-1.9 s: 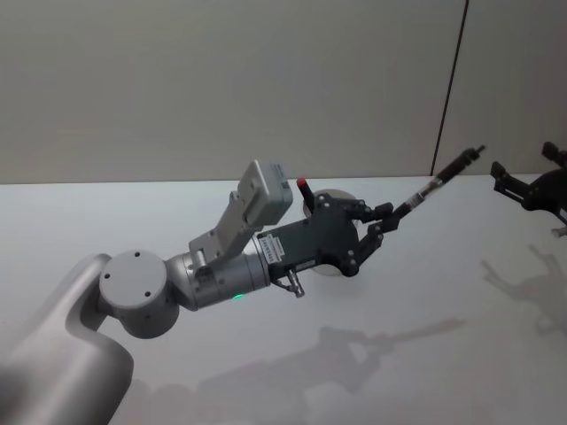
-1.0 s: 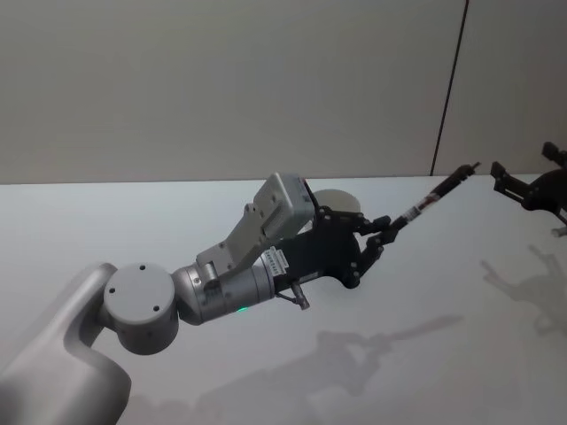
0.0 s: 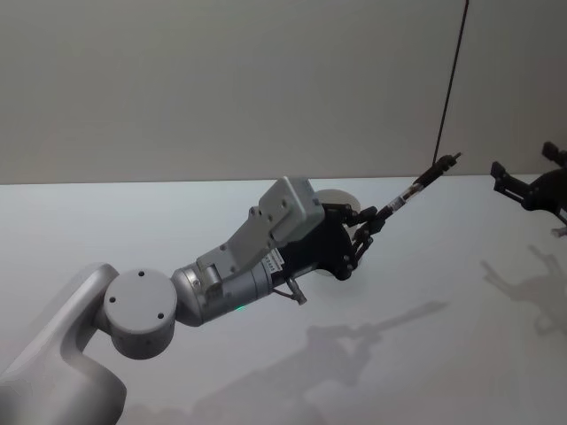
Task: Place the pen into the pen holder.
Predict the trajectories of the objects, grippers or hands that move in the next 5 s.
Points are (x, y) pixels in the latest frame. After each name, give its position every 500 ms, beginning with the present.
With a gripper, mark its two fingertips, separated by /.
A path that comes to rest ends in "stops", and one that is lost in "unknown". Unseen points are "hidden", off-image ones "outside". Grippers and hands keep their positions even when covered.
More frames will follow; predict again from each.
robot's right gripper: (493, 170)/(543, 149) (493, 170)/(543, 149) (496, 169)/(545, 149) (506, 176)/(551, 159) (508, 199)/(546, 186) (498, 218)/(529, 208) (488, 224)/(511, 218) (480, 217)/(499, 216) (465, 211)/(486, 214) (447, 205)/(468, 213) (442, 189)/(464, 202)

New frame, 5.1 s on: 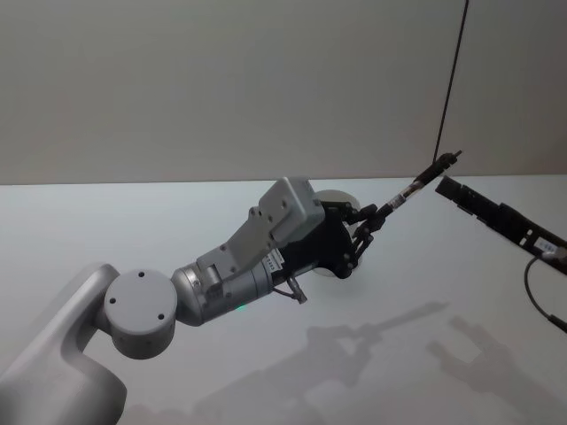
black pen: (409, 190) (409, 190) (409, 190) (409, 190) (409, 190) (409, 190) (409, 190) (409, 190) (409, 186) (409, 182) (410, 175)
robot's left gripper: (371, 215)/(376, 223) (371, 215)/(376, 223) (371, 215)/(376, 223) (371, 215)/(376, 223) (371, 215)/(376, 223) (371, 215)/(376, 223) (371, 215)/(376, 223) (371, 215)/(376, 223) (371, 215)/(376, 223) (369, 209)/(382, 229) (362, 197)/(391, 241)
robot's right gripper: (441, 186)/(463, 200) (432, 178)/(455, 194) (425, 176)/(448, 193) (420, 177)/(444, 193) (417, 175)/(441, 190) (413, 174)/(438, 189) (412, 173)/(430, 185) (420, 170)/(426, 175) (424, 163)/(427, 166) (425, 156)/(428, 159) (426, 149)/(429, 151)

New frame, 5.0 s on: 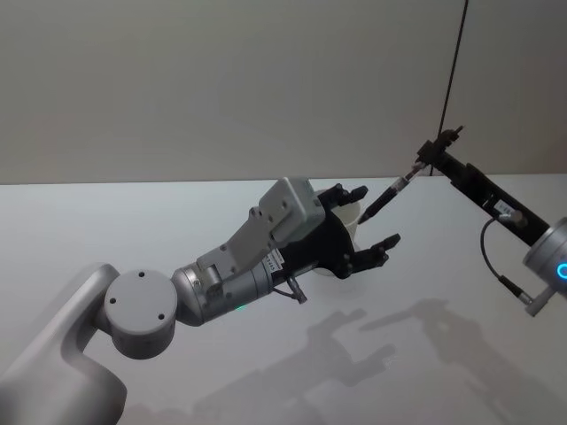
black pen: (410, 175) (427, 159) (426, 145) (414, 141) (395, 143) (377, 147) (362, 161) (349, 183) (331, 222) stops
robot's right gripper: (426, 149)/(429, 151) (441, 135)/(445, 137) (441, 122)/(446, 122) (416, 116)/(421, 113) (395, 121)/(399, 117) (376, 131)/(380, 127) (359, 137)/(363, 134) (349, 147)/(353, 143) (338, 155)/(356, 141) (335, 160)/(364, 138) (335, 160)/(364, 138)

